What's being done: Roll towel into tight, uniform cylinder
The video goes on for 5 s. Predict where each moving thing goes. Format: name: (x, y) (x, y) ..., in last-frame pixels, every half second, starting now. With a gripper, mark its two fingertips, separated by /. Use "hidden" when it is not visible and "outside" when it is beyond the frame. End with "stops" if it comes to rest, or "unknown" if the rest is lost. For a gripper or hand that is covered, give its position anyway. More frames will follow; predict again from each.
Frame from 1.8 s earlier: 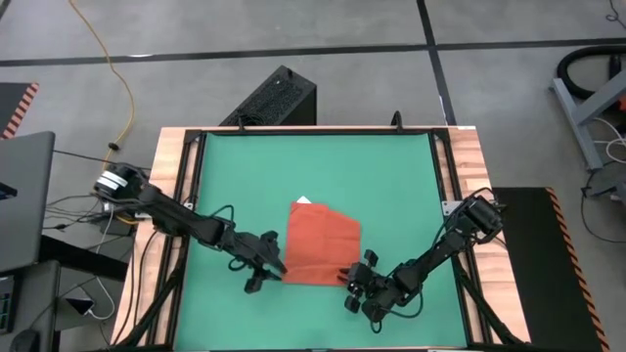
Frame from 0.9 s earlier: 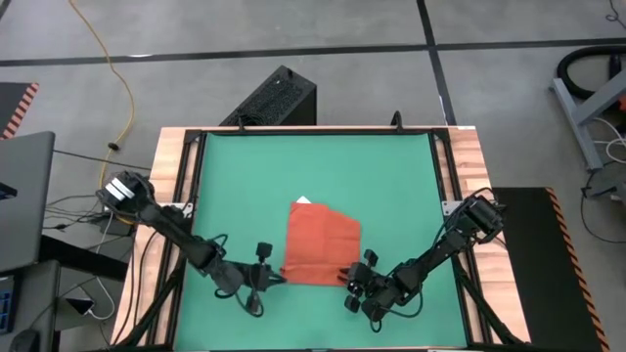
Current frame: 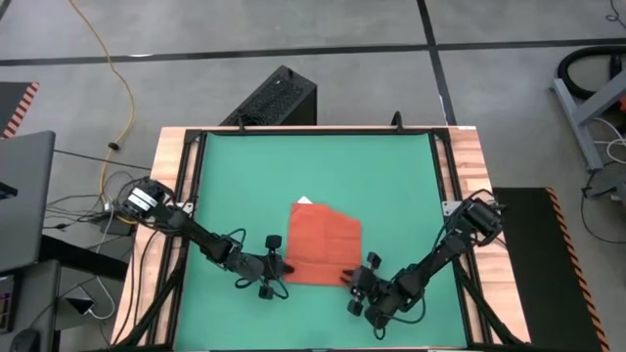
robot's left gripper: (294, 270)/(294, 270) (294, 270)/(294, 270) (291, 268)/(291, 268) (289, 271)/(289, 271) (279, 274)/(279, 274) (286, 283)/(283, 289) (289, 279)/(284, 290) (286, 278)/(282, 288) (289, 267)/(284, 277) (287, 267)/(287, 268) (289, 275)/(289, 275)
robot's right gripper: (341, 281)/(344, 274) (345, 294)/(347, 285) (345, 290)/(348, 272) (347, 283)/(353, 269) (350, 274)/(351, 273) (348, 275)/(350, 272) (348, 276)/(349, 273) (347, 276)/(349, 273) (347, 276)/(349, 273) (347, 276)/(349, 274) (348, 283)/(349, 280)

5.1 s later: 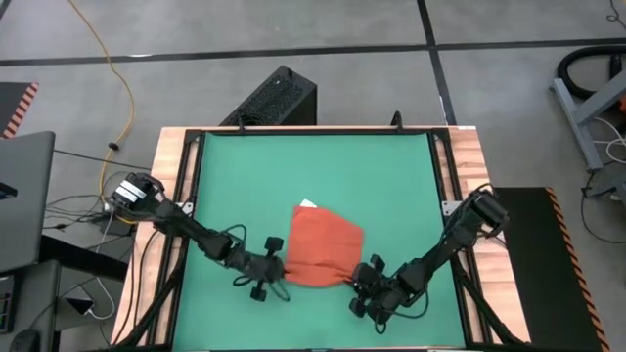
orange towel: (323, 247) (329, 248) (334, 248) stops
robot's left gripper: (290, 274)/(290, 274) (298, 270)/(298, 270) (301, 255)/(301, 255) (301, 259)/(301, 259) (301, 260)/(301, 260) (303, 256)/(303, 256) (303, 255)/(303, 255) (304, 253)/(304, 254) (303, 253)/(303, 253) (302, 253)/(302, 254) (300, 258)/(300, 258)
robot's right gripper: (347, 285)/(348, 283) (348, 286)/(349, 285) (354, 286)/(355, 285) (353, 284)/(355, 281) (357, 283)/(361, 275) (340, 285)/(342, 277) (329, 282)/(330, 274) (325, 278)/(326, 270) (326, 277)/(327, 269) (325, 272)/(327, 264) (327, 269)/(329, 261)

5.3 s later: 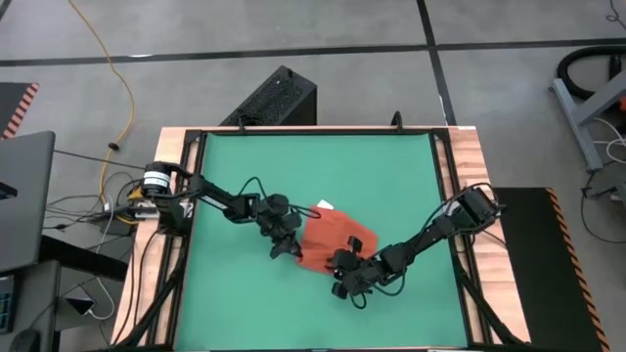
robot's left gripper: (298, 260)/(298, 260) (297, 257)/(297, 262) (290, 254)/(289, 260) (287, 247)/(286, 252) (297, 268)/(297, 268) (302, 264)/(302, 264) (303, 264)/(303, 264) (307, 254)/(307, 254) (306, 250)/(306, 250) stops
robot's right gripper: (327, 271)/(330, 264) (328, 271)/(330, 264) (327, 271)/(330, 264) (327, 271)/(330, 264) (327, 270)/(329, 263) (326, 269)/(328, 262) (326, 269)/(328, 262) (326, 269)/(328, 262) (326, 261)/(329, 253) (338, 264)/(341, 258) (348, 264)/(351, 260)

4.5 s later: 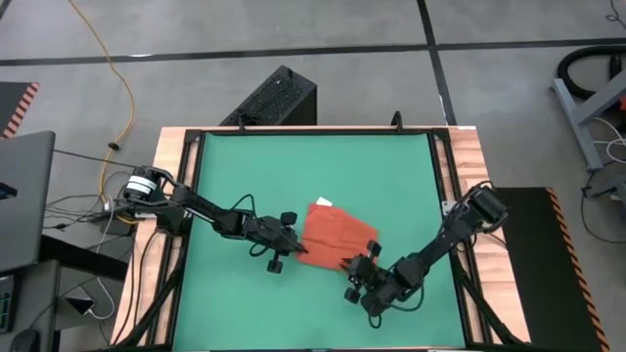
orange towel: (335, 240) (337, 240) (339, 240) (339, 242) (334, 247) (329, 252) (323, 257) (316, 260) stops
robot's left gripper: (305, 249)/(305, 249) (304, 248)/(304, 248) (316, 251)/(316, 251) (309, 253)/(309, 253) (306, 256)/(306, 256) (295, 269)/(295, 269) (286, 277)/(286, 277) (282, 277)/(282, 277) (281, 277)/(281, 277) (281, 279)/(281, 279) (286, 284)/(286, 284)
robot's right gripper: (338, 264)/(341, 258) (348, 264)/(351, 260) (348, 264)/(351, 260) (352, 262)/(355, 257) (357, 262)/(360, 257) (353, 267)/(356, 262) (345, 297)/(347, 280) (341, 300)/(342, 280) (339, 298)/(341, 280) (342, 290)/(344, 277) (342, 284)/(343, 282)

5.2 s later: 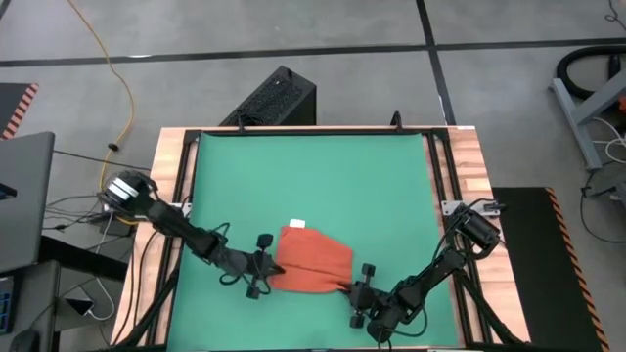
robot's left gripper: (286, 273)/(286, 273) (284, 279)/(284, 279) (280, 289)/(280, 289) (276, 299)/(276, 299) (271, 312)/(271, 312) (283, 300)/(283, 300) (294, 305)/(294, 305) (295, 297)/(295, 297) (294, 285)/(294, 285) (280, 289)/(280, 290) (284, 279)/(281, 286)
robot's right gripper: (341, 285)/(342, 283) (342, 285)/(343, 284) (340, 278)/(341, 277) (337, 269)/(338, 268) (340, 264)/(341, 263) stops

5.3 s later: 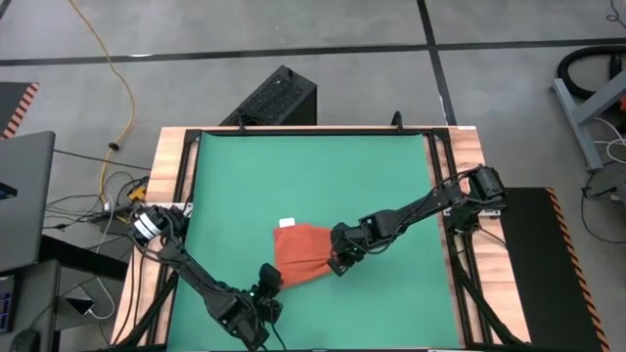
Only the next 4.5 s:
orange towel: (303, 253) (305, 252) (306, 251) (307, 247) (310, 246) (311, 261) (315, 260) (316, 263) (314, 269) (312, 272)
robot's left gripper: (285, 283)/(283, 289) (286, 281)/(284, 288) (282, 275)/(282, 276) (284, 265)/(284, 265) (284, 257)/(284, 257) (286, 269)/(286, 269) (290, 269)/(290, 269) (290, 271)/(290, 271) (292, 275)/(292, 275) (275, 285)/(275, 285)
robot's right gripper: (337, 263)/(338, 263) (337, 262)/(338, 261) (338, 266)/(339, 265) (338, 267)/(339, 266) (340, 272)/(341, 271) (344, 285)/(344, 284) (345, 288)/(345, 287) (346, 291)/(347, 289) stops

